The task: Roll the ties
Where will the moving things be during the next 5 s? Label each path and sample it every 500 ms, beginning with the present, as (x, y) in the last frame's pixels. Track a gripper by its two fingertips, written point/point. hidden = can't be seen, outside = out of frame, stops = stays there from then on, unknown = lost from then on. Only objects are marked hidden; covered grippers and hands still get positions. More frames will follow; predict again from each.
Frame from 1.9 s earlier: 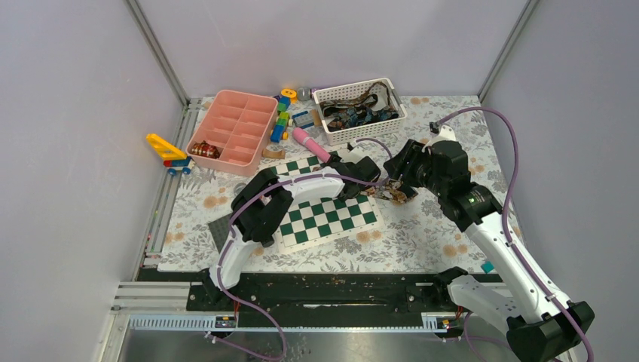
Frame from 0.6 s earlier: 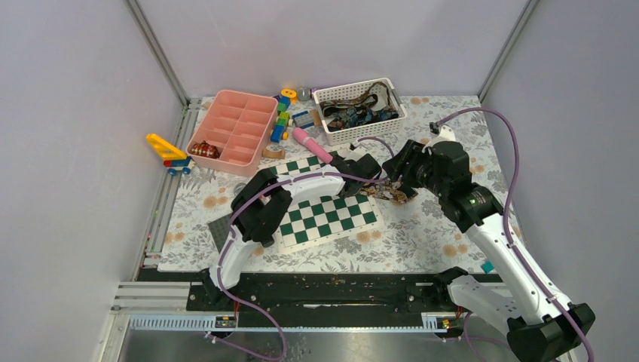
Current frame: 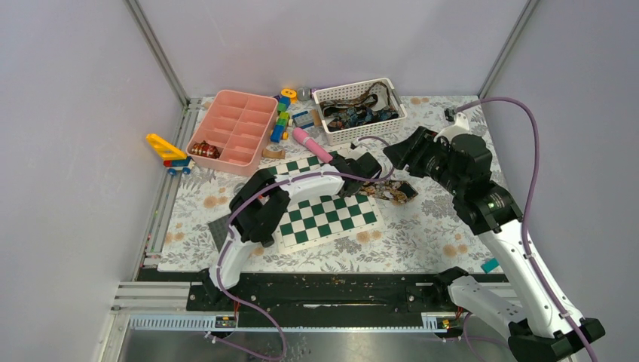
robot's left gripper: (326, 179)/(339, 185) (330, 167)/(345, 173) (296, 160)/(312, 161) (290, 170)/(305, 168) (292, 166)/(307, 163) (296, 169)/(310, 165) (301, 175)/(315, 171) (307, 179)/(322, 175) (314, 181)/(328, 177) (319, 182)/(329, 179) (320, 182)/(328, 179)
robot's right gripper: (386, 148)/(399, 151) (385, 144)/(398, 148) (386, 142)/(398, 148) (342, 174)/(347, 176) (326, 168)/(330, 169) (328, 175)/(333, 176) stops

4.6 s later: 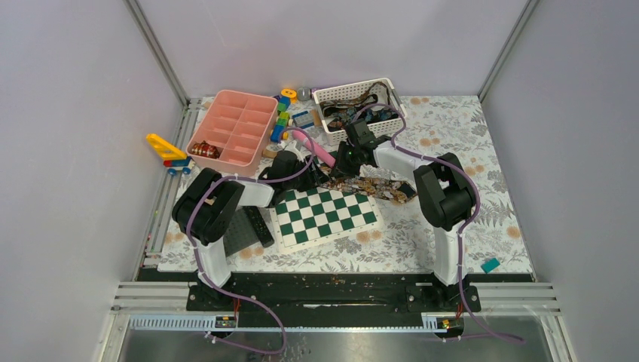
brown patterned tie: (364, 186) (363, 185) (362, 185) (361, 184) (359, 183) (357, 183) stops
robot's left gripper: (319, 182)/(329, 179) (320, 181)/(328, 179) (319, 180)/(327, 178) (313, 177)/(322, 176) (311, 177)/(321, 177) (308, 176)/(318, 177) (305, 175)/(315, 177) (303, 174)/(313, 177) (305, 174)/(314, 178) (308, 174)/(318, 179) (315, 175)/(325, 180)
robot's right gripper: (331, 175)/(336, 177) (330, 173)/(336, 175) (341, 147)/(350, 150) (353, 163)/(362, 167) (360, 159)/(369, 162) (369, 151)/(379, 155) (374, 148)/(384, 153) (379, 145)/(390, 149) stops

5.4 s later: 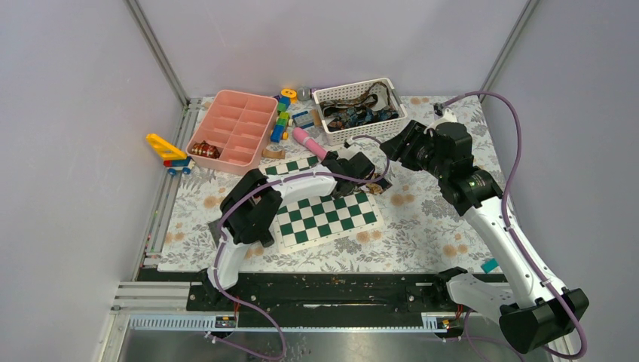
robot's left gripper: (317, 175)/(330, 182) (322, 176)/(337, 183) (329, 179)/(345, 186) (329, 179)/(344, 186) (327, 175)/(343, 181) (307, 164)/(325, 169) (291, 162)/(312, 160) (300, 166)/(319, 162) (304, 169)/(321, 164) (307, 174)/(323, 170) (315, 178)/(330, 174)
robot's right gripper: (382, 144)/(394, 149) (382, 144)/(394, 149) (382, 145)/(394, 150) (382, 145)/(394, 150) (389, 133)/(400, 139) (406, 131)/(418, 138) (350, 168)/(360, 172) (328, 165)/(335, 167) (329, 172)/(335, 174) stops

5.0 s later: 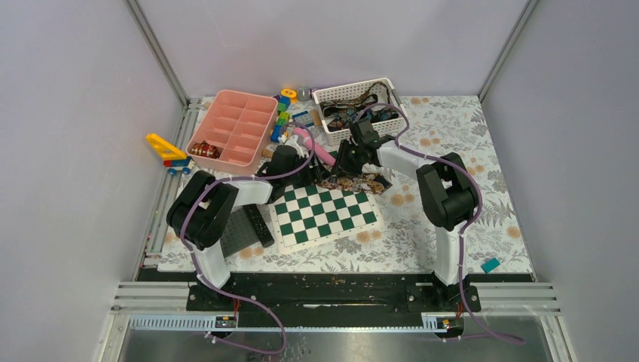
robot's right gripper: (331, 174)/(338, 176) (333, 175)/(339, 177) (334, 175)/(342, 178) (338, 176)/(341, 177) (335, 181)/(338, 182) (334, 181)/(337, 182) (334, 181)/(337, 182) (334, 181)/(337, 182) (349, 151)/(356, 154) (374, 156)/(382, 160) (382, 156)/(390, 160)

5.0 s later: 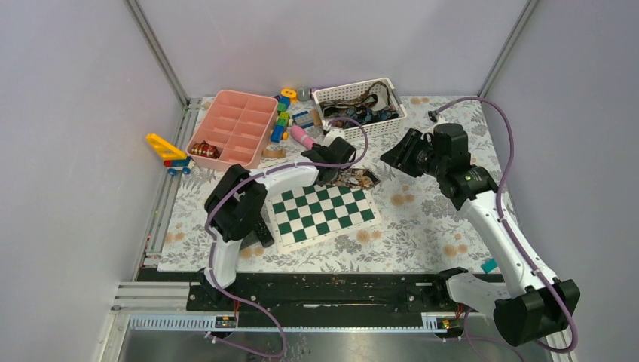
robot's left gripper: (314, 169)/(326, 171) (314, 166)/(324, 169) (316, 165)/(326, 169) (318, 167)/(329, 172) (325, 169)/(338, 175) (333, 172)/(346, 178) (336, 173)/(351, 179) (334, 171)/(351, 177) (306, 157)/(325, 157) (298, 165)/(314, 161) (303, 167)/(318, 163)
robot's right gripper: (382, 156)/(390, 160) (389, 152)/(398, 156) (391, 154)/(400, 158) (391, 154)/(401, 158) (391, 154)/(401, 158) (394, 152)/(404, 156) (389, 148)/(399, 152) (397, 128)/(406, 133) (392, 133)/(402, 140) (341, 171)/(347, 173) (335, 167)/(339, 169)

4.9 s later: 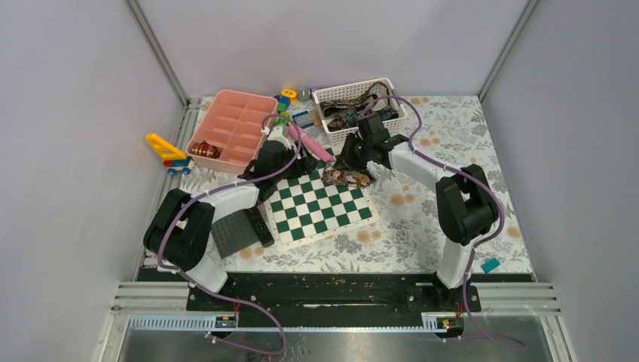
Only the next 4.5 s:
pink compartment tray: (233, 131) (233, 131) (233, 131) (233, 131) (233, 131) (232, 131) (229, 129) (231, 129) (260, 122) (280, 117)
rolled red patterned tie: (205, 150) (205, 150) (205, 150) (205, 150) (205, 150) (205, 150) (204, 150) (207, 152) (228, 143) (242, 137)
robot's left gripper: (302, 166)/(318, 162) (305, 171)/(320, 168) (307, 173)/(321, 170) (251, 136)/(268, 132) (242, 153)/(259, 152) (248, 154)/(261, 155) (254, 153)/(257, 153) (255, 152)/(256, 152) (263, 145)/(264, 145) (331, 163)/(332, 163)
robot's right gripper: (335, 167)/(338, 168) (336, 172)/(339, 173) (339, 173)/(342, 174) (342, 158)/(348, 160) (348, 174)/(355, 176) (348, 178)/(355, 180) (348, 178)/(355, 180) (348, 178)/(355, 180) (373, 152)/(381, 154) (416, 137)/(427, 139)

